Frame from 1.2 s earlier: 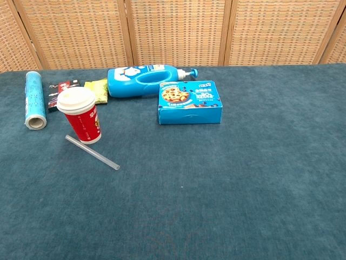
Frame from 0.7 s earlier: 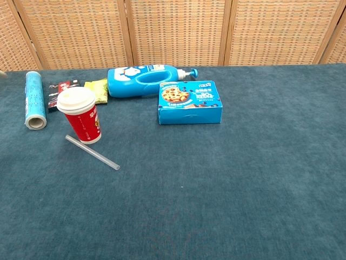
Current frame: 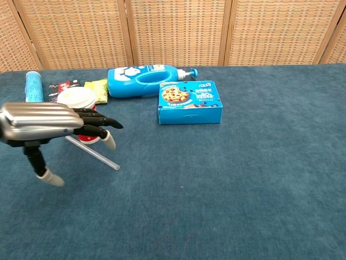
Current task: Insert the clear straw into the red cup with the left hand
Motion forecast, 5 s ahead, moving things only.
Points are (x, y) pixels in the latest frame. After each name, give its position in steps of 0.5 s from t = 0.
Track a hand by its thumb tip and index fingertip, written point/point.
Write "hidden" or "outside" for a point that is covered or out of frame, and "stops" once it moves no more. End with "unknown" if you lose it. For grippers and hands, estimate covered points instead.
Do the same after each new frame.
clear straw: (92, 153) (92, 153) (92, 153) (92, 153) (92, 153) (93, 152) (96, 148) (104, 145) (121, 132) (107, 90) (68, 35)
red cup with white lid: (82, 114) (82, 114) (82, 114) (82, 114) (82, 114) (82, 114) (84, 113) (88, 112) stops
left robot hand: (63, 184)/(114, 148) (91, 169)/(118, 153) (102, 165)/(118, 157) (106, 169)/(120, 162) (109, 171)/(120, 164) (112, 168)/(119, 166) (117, 160)/(121, 162) (126, 153)/(131, 155) (135, 130)/(142, 130) outside outside

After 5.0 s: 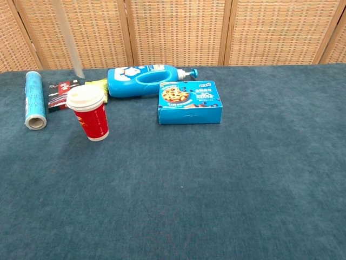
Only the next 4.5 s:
clear straw: (68, 35) (47, 39) (59, 41) (62, 44) (66, 48) (69, 57) (72, 69) (72, 82) (75, 99) (76, 101)
left robot hand: outside outside (50, 0)/(55, 0) (55, 2)/(61, 1) (59, 7)/(66, 6) (63, 16)/(71, 15) (67, 31)/(74, 29) (65, 45)/(72, 44) (55, 41)/(68, 16) outside

